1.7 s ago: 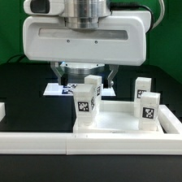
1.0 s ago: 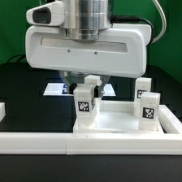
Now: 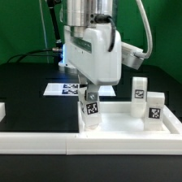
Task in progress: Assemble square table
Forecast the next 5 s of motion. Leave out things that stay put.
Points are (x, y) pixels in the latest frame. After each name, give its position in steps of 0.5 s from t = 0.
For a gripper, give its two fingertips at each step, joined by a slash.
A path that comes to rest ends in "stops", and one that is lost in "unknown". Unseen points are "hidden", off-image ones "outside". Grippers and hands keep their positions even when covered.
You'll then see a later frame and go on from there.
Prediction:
white table leg with tags: (90, 108) (95, 108) (100, 107) (101, 107) (101, 108) (102, 108) (103, 108) (105, 108) (103, 108) (100, 108) (101, 108)
white square tabletop with attached legs: (122, 118) (125, 118) (129, 118) stops
gripper: (85, 95)/(90, 100) (103, 95)/(100, 99) (100, 93)/(105, 103) (94, 93)/(115, 102) (96, 96)/(129, 102) (96, 97)/(132, 102) (93, 98)/(128, 102) (97, 99)/(119, 101) (96, 99)/(111, 102) (96, 101)/(102, 105) (97, 101)/(99, 106)

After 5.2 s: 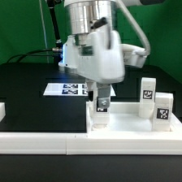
white table leg with tags: (101, 108) (102, 108) (102, 108) (102, 109) (101, 109) (100, 110) (102, 109) (102, 109) (101, 109) (103, 110) (106, 111)
gripper: (93, 101)/(105, 106) (83, 102)/(110, 104) (86, 102)/(122, 101) (95, 102)/(111, 103) (95, 102)/(104, 105) (97, 102)/(97, 108) (88, 100)/(108, 105) (80, 101)/(112, 103) (82, 104)/(113, 103) (89, 103)/(104, 105) (95, 100)/(99, 105)

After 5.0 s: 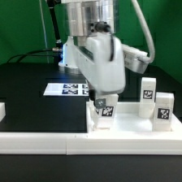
white table leg with tags: (106, 111) (102, 110) stops
gripper: (95, 100)/(99, 105) (95, 100)/(95, 108) (98, 96)/(118, 105) (83, 101)/(117, 105) (86, 103)/(107, 105) (89, 103)/(101, 106) (95, 101)/(93, 106) (96, 100)/(90, 108) (95, 100)/(107, 110) (90, 105)/(123, 111) (95, 105)/(113, 110)

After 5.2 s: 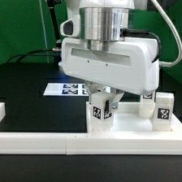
gripper: (97, 106)/(109, 110) (100, 105)/(102, 110) (109, 107)/(100, 111) (109, 107)/(101, 111) (107, 104)/(115, 108) (98, 105)/(125, 109) (96, 109)/(116, 112) (97, 109)/(107, 112) (104, 108)/(103, 113) (105, 108)/(98, 114) (106, 106)/(93, 115)

